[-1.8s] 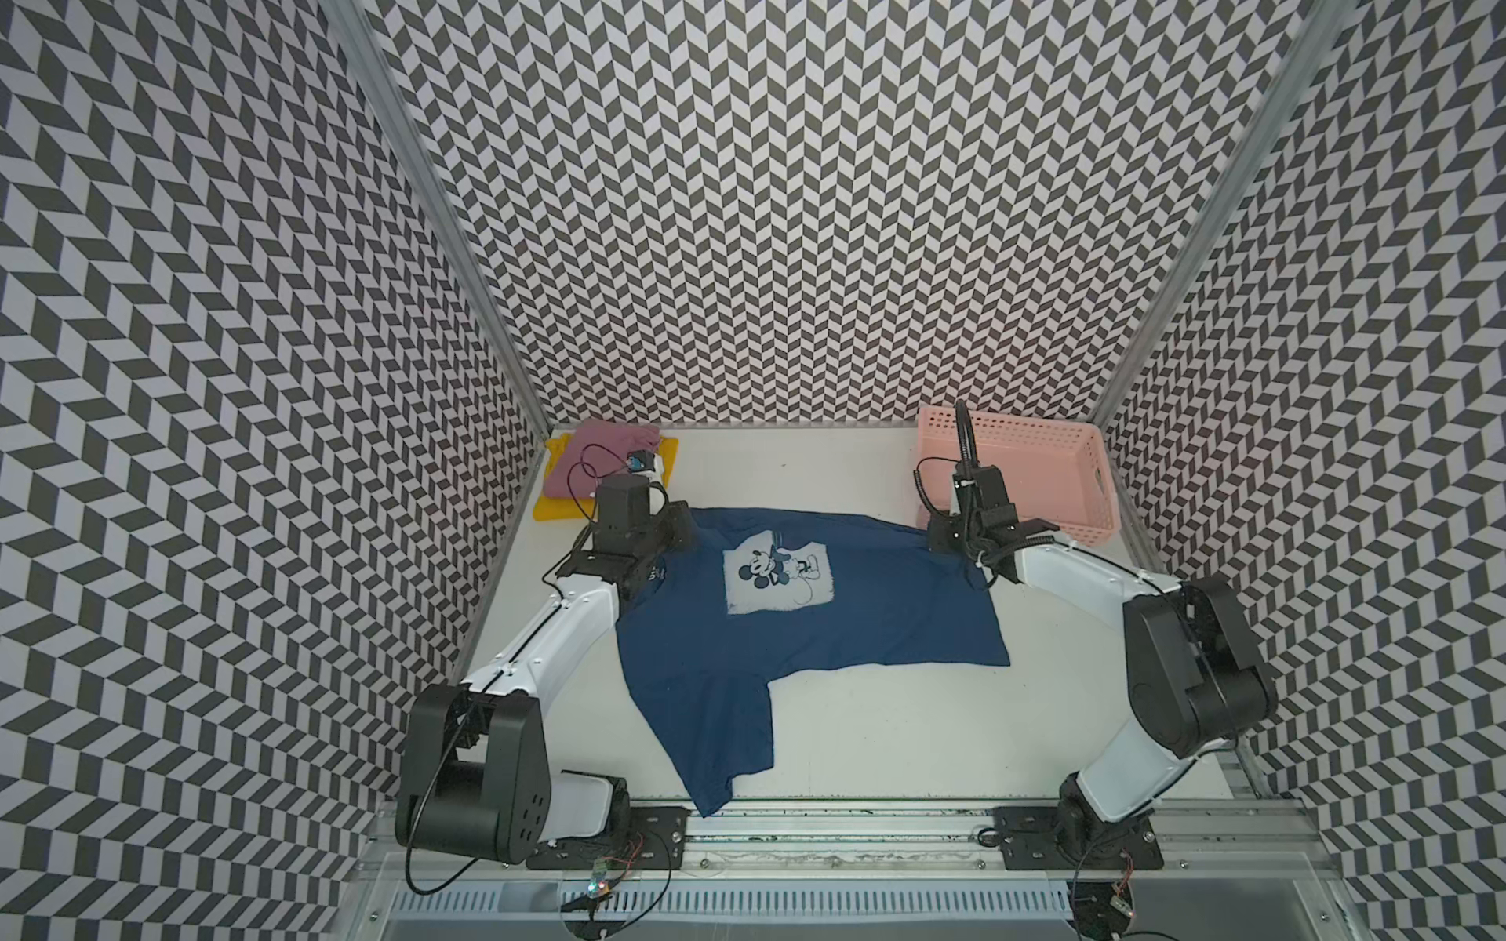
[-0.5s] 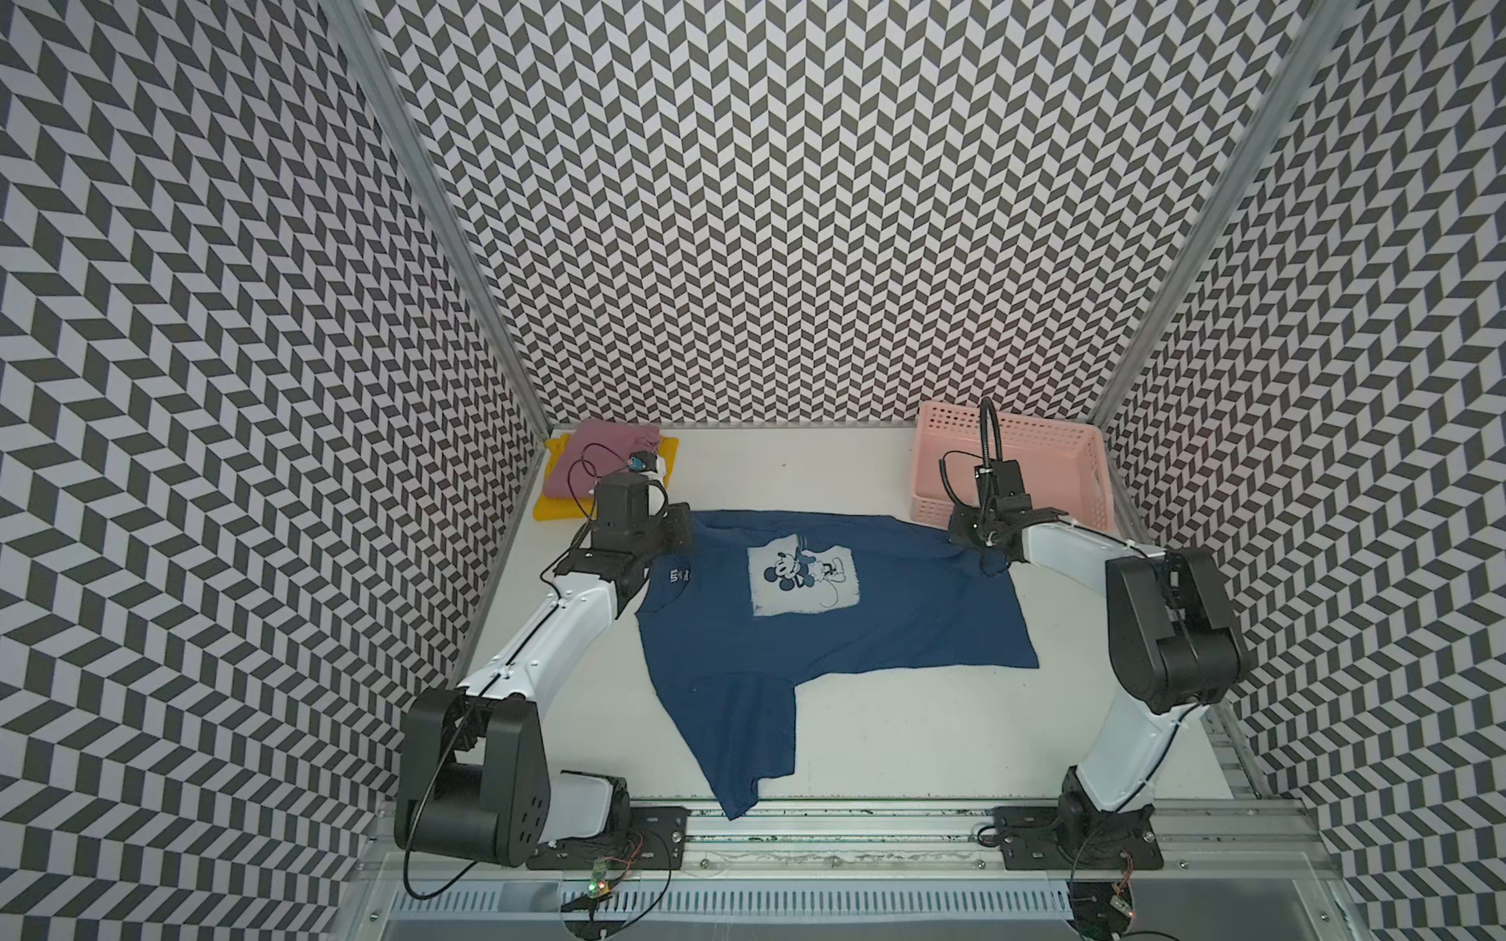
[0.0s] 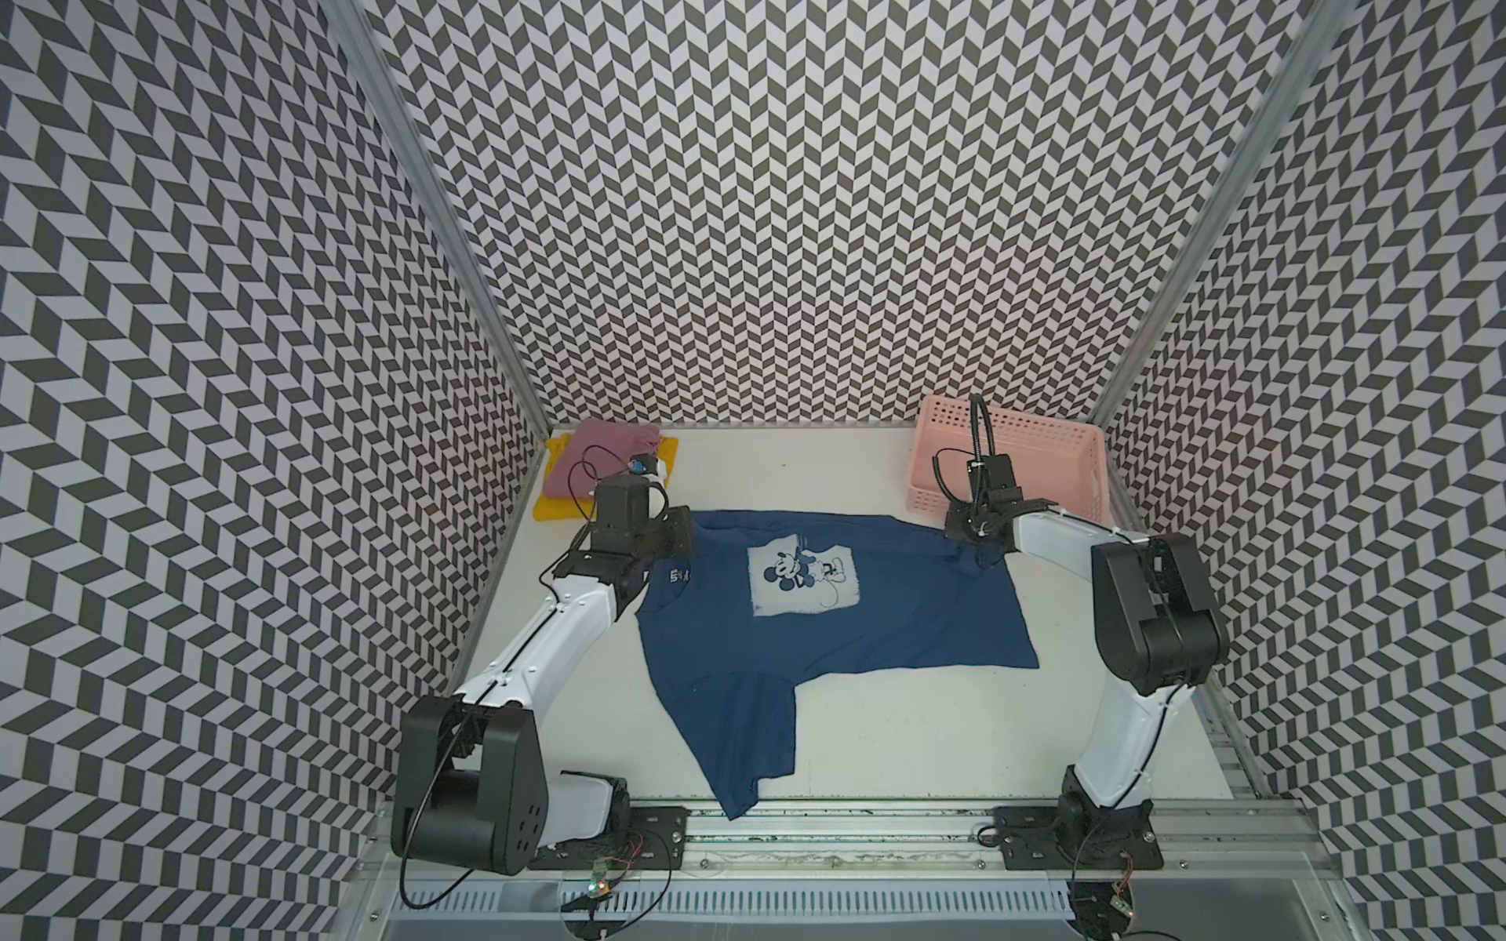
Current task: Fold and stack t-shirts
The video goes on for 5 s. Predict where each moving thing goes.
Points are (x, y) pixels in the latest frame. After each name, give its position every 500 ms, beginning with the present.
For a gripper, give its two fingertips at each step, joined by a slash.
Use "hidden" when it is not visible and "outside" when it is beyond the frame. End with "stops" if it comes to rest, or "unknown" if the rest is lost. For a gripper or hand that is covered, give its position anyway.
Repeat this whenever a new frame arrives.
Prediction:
blue Mickey Mouse t-shirt: (807, 619) (812, 619) (818, 617) (821, 613) (821, 609) (821, 609) (817, 614) (821, 600) (781, 518) (824, 626) (831, 678)
pink plastic basket: (1007, 468) (1007, 456) (1013, 445) (1005, 436) (993, 428) (991, 428) (981, 442) stops
left gripper: (689, 510)/(689, 510) (689, 510)/(689, 510) (687, 510)/(687, 510) (685, 508)/(685, 508) (673, 487)/(673, 487) (668, 482)/(668, 482) (668, 480)/(668, 480) (661, 454)/(661, 454) (551, 353)/(551, 353) (207, 518)/(216, 518) (647, 395)/(647, 395)
right gripper: (951, 527)/(951, 527) (960, 515)/(960, 515) (968, 501)/(968, 501) (969, 492)/(969, 492) (967, 478)/(967, 478) (965, 482)/(965, 482) (946, 503)/(946, 503) (951, 454)/(951, 454) (1085, 395)/(1085, 395) (1285, 442)/(1292, 440) (1007, 499)/(1007, 499)

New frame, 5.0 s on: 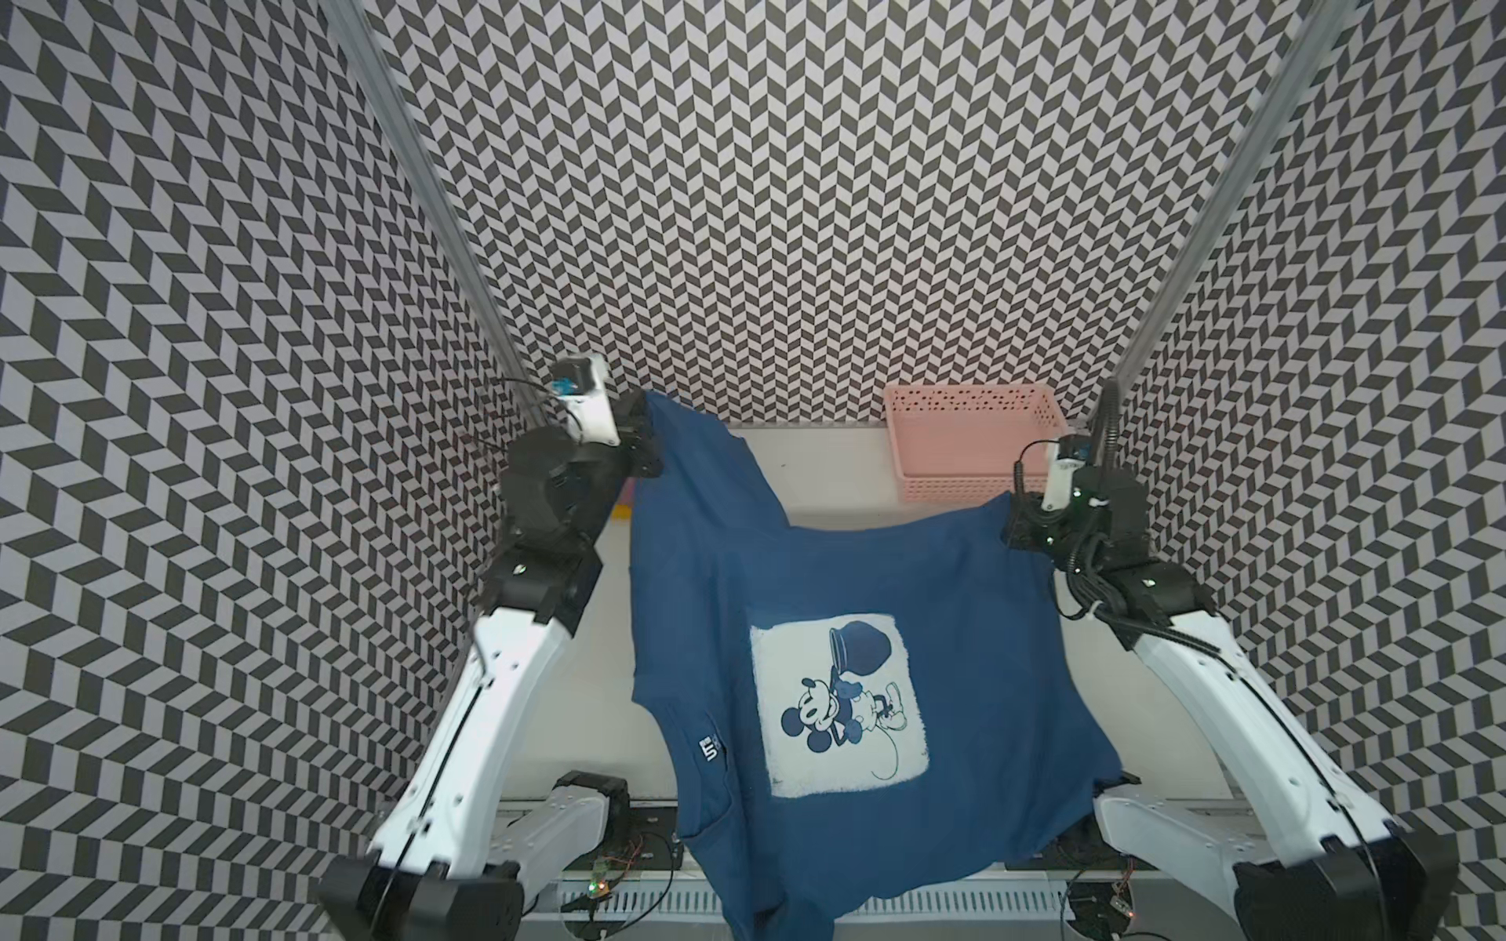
blue Mickey Mouse t-shirt: (831, 678) (784, 626) (781, 617) (788, 623) (789, 638) stops
left gripper: (647, 395)/(647, 395) (652, 428)/(652, 428) (665, 428)/(665, 428) (693, 468)/(693, 468) (691, 530)/(691, 530) (701, 548)/(702, 548) (720, 545)/(724, 550) (725, 540)/(730, 552) (707, 533)/(714, 555) (694, 541)/(698, 562) (680, 539)/(682, 550)
right gripper: (1007, 499)/(1007, 499) (951, 525)/(951, 525) (942, 515)/(942, 515) (935, 488)/(935, 488) (943, 524)/(943, 524) (939, 529)/(938, 531) (939, 510)/(936, 527) (933, 500)/(928, 524) (918, 503)/(914, 523) (918, 524)/(913, 545) (918, 531)/(913, 552)

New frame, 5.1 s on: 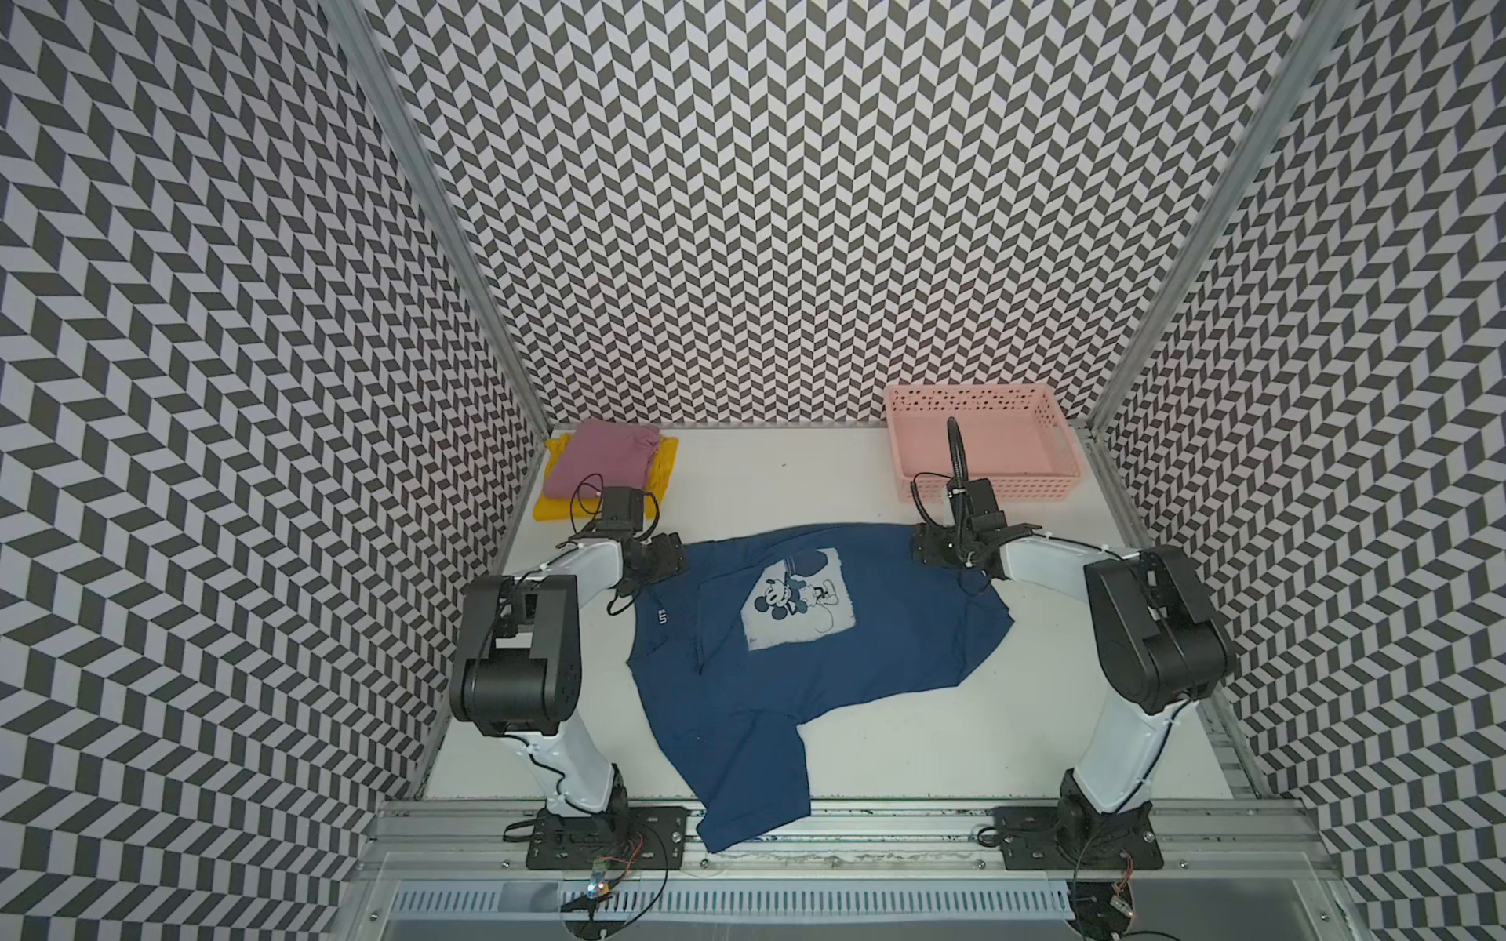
left gripper: (678, 539)/(680, 548) (664, 501)/(673, 522) (662, 489)/(672, 514) (671, 519)/(678, 543) (666, 518)/(673, 541) (666, 523)/(671, 537) (665, 503)/(670, 514) (660, 495)/(665, 508) (674, 490)/(682, 505) (699, 484)/(711, 501) (701, 500)/(713, 514)
right gripper: (918, 532)/(913, 553) (922, 558)/(918, 579) (919, 557)/(917, 577) (918, 546)/(915, 565) (918, 546)/(915, 565) (918, 549)/(916, 567) (925, 555)/(922, 572) (925, 559)/(922, 578) (930, 549)/(929, 570) (940, 541)/(939, 564) (948, 604)/(946, 625)

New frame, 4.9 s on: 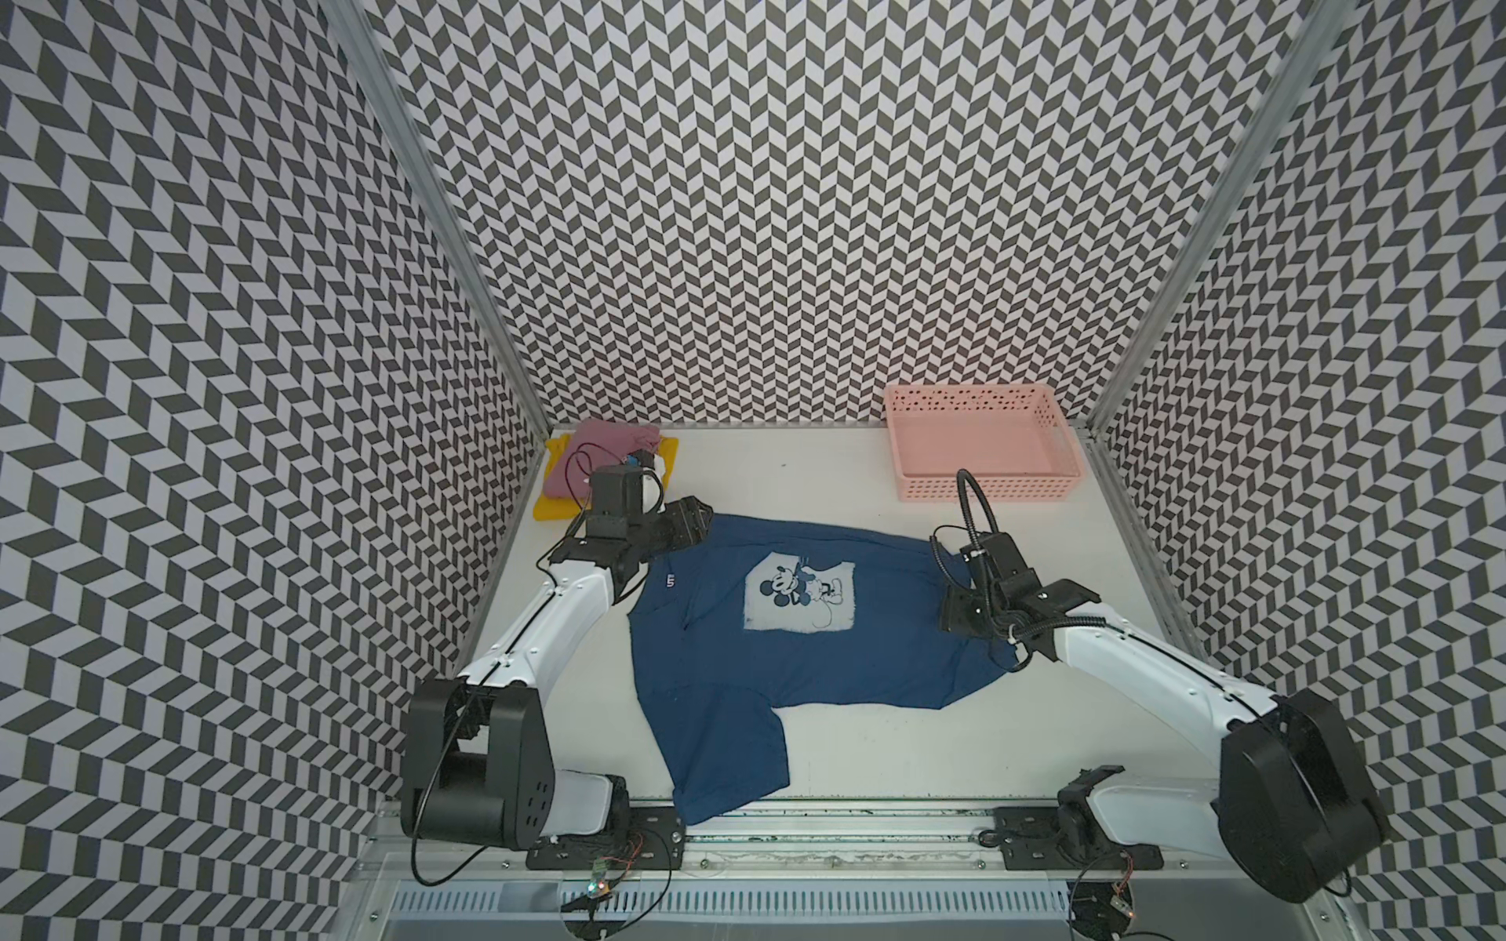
blue Mickey Mouse t-shirt: (784, 638) (784, 638) (784, 638) (784, 638) (781, 638) (773, 636) (769, 629) (769, 614) stops
left gripper: (701, 499)/(713, 513) (701, 508)/(711, 522) (701, 508)/(711, 522) (701, 508)/(711, 522) (706, 536)/(715, 555) (714, 578)/(717, 598) (718, 586)/(718, 602) (718, 565)/(720, 579) (694, 482)/(701, 513) (720, 503)/(725, 529) (725, 503)/(728, 526)
right gripper: (946, 600)/(944, 621) (962, 628)/(960, 649) (960, 626)/(958, 647) (958, 626)/(955, 645) (953, 623)/(953, 638) (931, 606)/(931, 618) (922, 599)/(922, 608) stops

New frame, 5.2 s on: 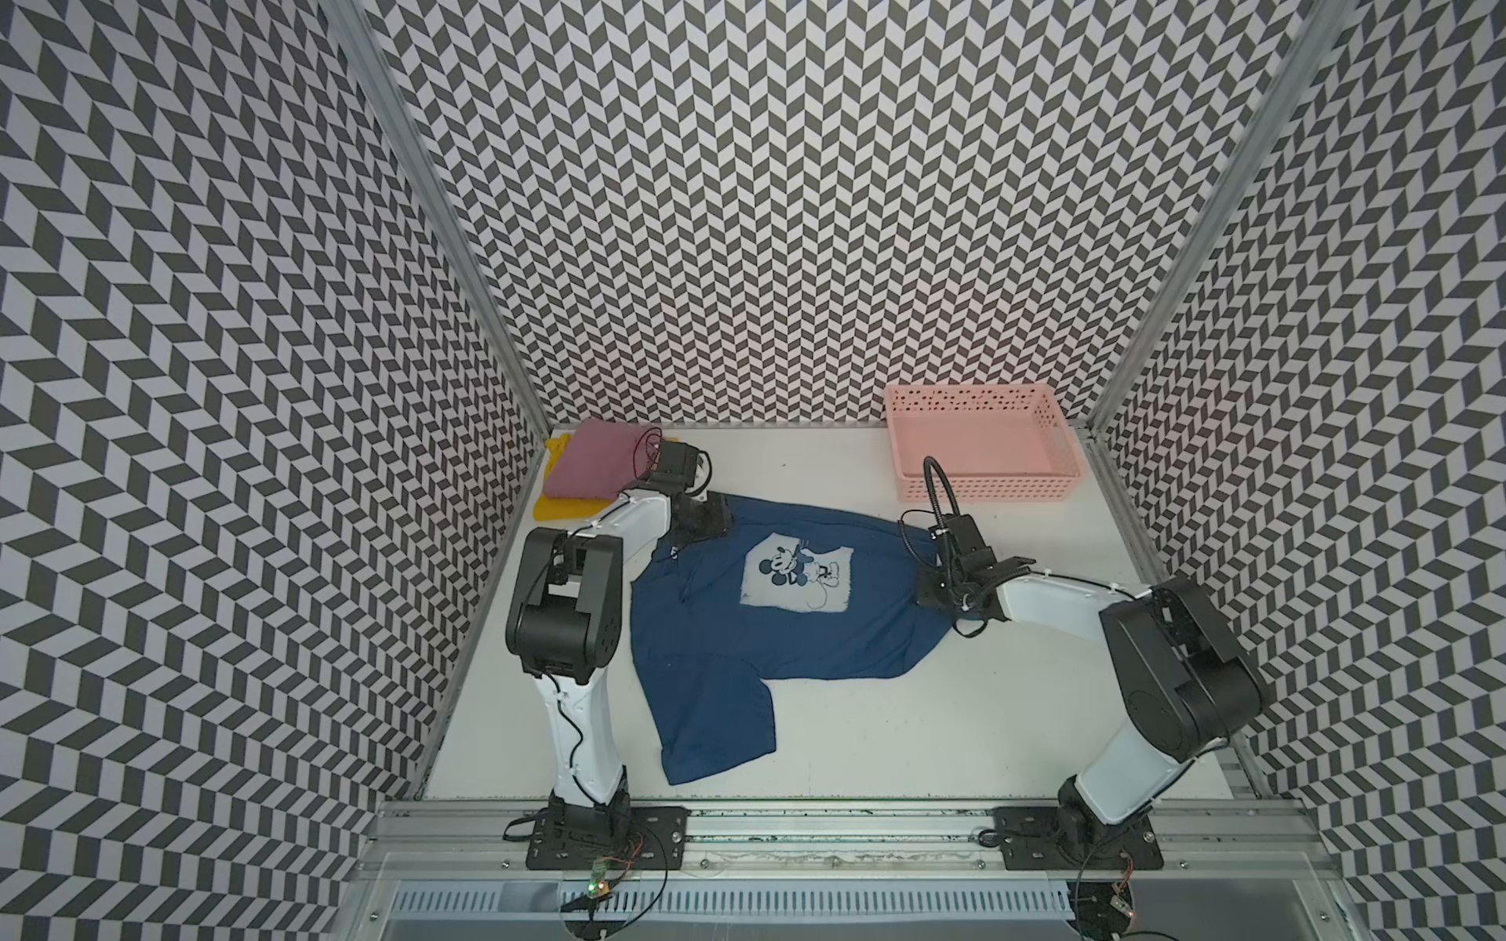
left gripper: (727, 503)/(730, 525) (725, 505)/(728, 525) (725, 507)/(727, 525) (736, 525)/(736, 544) (764, 563)/(758, 586) (758, 599)/(750, 624) (710, 662)/(697, 689) (705, 700)/(677, 723) (707, 732)/(672, 752) (708, 741)/(671, 764) (705, 741)/(669, 765)

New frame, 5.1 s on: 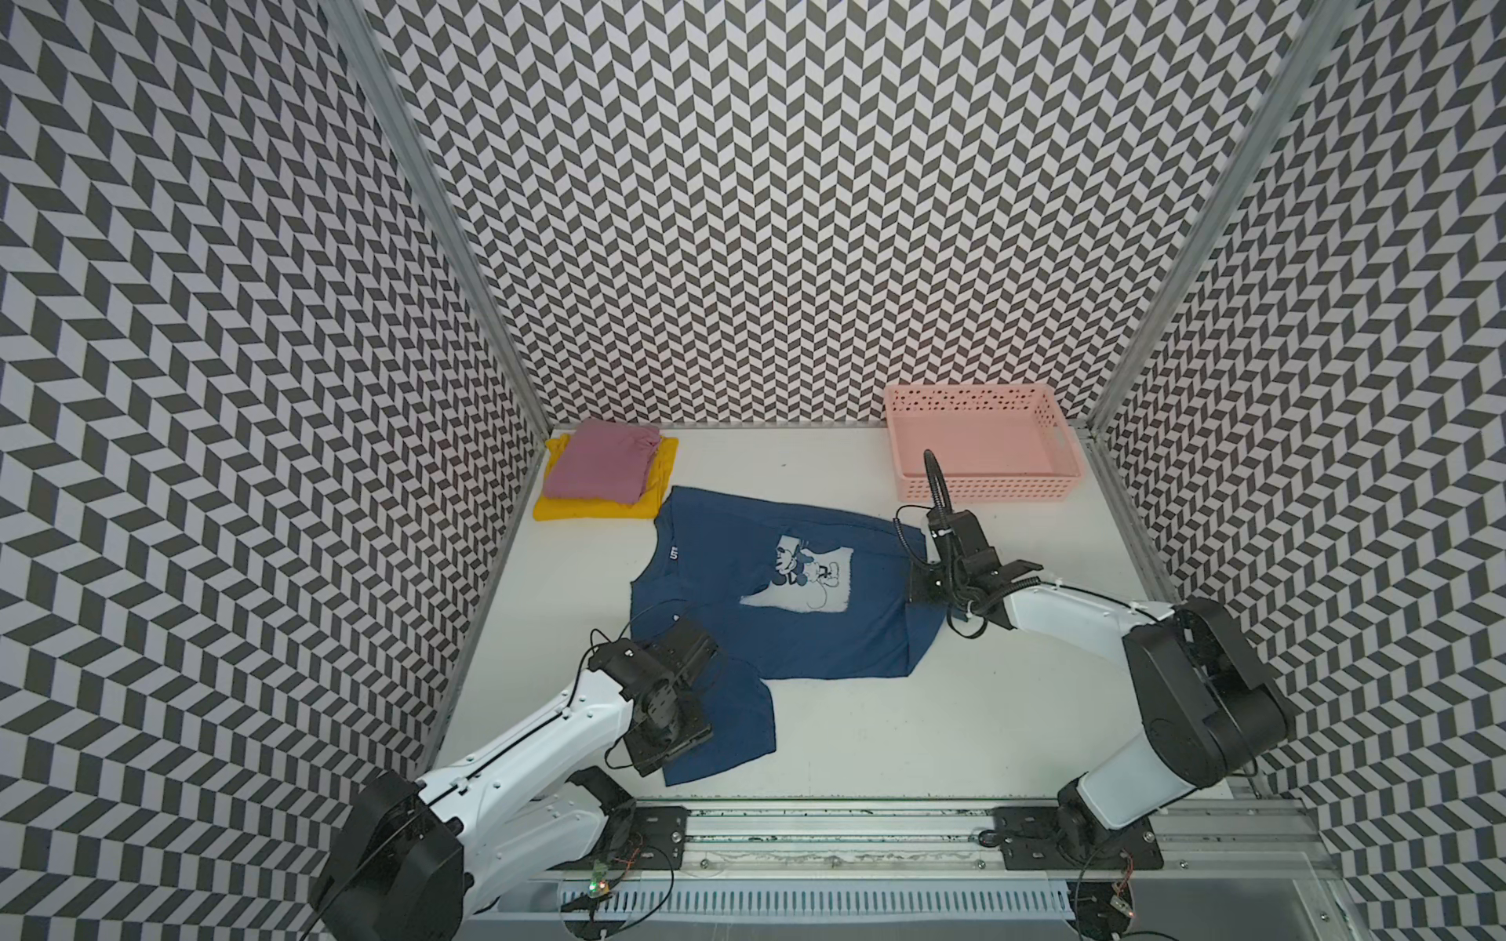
blue Mickey Mouse t-shirt: (765, 609) (765, 609) (763, 613) (781, 601) (801, 590) (809, 588) (801, 577) stops
left gripper: (704, 741)/(668, 765) (704, 757)/(672, 776) (698, 762)/(675, 777) (704, 681)/(696, 688) (687, 638)/(684, 641) (681, 631)/(678, 633) (685, 582)/(684, 585) (695, 534)/(695, 536) (707, 504)/(708, 508) stops
right gripper: (911, 583)/(911, 595) (911, 583)/(911, 595) (912, 585)/(912, 595) (928, 588)/(928, 595) (960, 601)/(960, 608) (980, 623)/(980, 630) (979, 607)/(979, 614) (973, 580)/(973, 587) (966, 575)/(966, 582) stops

